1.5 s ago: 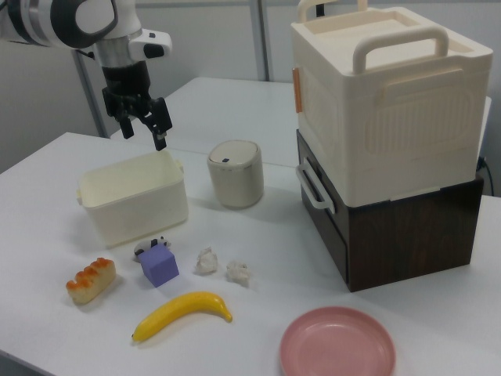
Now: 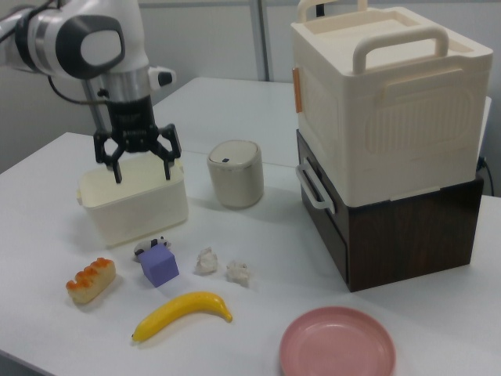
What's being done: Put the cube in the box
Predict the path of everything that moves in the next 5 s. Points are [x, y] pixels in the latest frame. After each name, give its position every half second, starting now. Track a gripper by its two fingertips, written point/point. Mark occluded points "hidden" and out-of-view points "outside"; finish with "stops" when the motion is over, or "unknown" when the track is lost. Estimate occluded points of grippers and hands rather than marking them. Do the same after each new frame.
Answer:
purple cube: [158, 265] [158, 265] [158, 265] [158, 265] [159, 264] [160, 261] [162, 257] [165, 239] [169, 189] [168, 170] [164, 180]
gripper: [169, 177]/[124, 180] [171, 206]/[130, 220] [170, 226]/[132, 242] [176, 243]/[140, 260] [176, 251]/[140, 267] [176, 257]/[148, 270] [173, 259]/[154, 267] [178, 239]/[159, 248] [187, 188]/[167, 196] [163, 161]/[146, 159] [137, 153]/[120, 149]

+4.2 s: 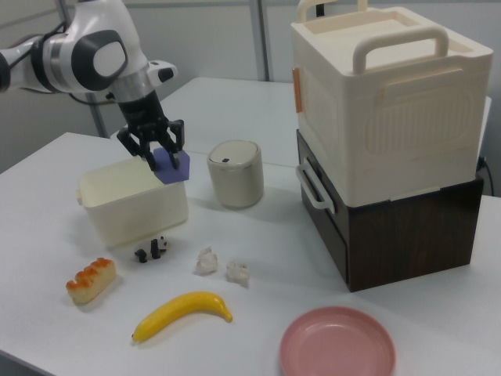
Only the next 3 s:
purple cube: [171, 165] [166, 175] [162, 185] stops
gripper: [178, 168]/[159, 171] [148, 157]/[133, 154] [138, 150]/[110, 145] [143, 153]/[114, 148] [168, 143]/[142, 136] [165, 149]/[138, 139] unknown

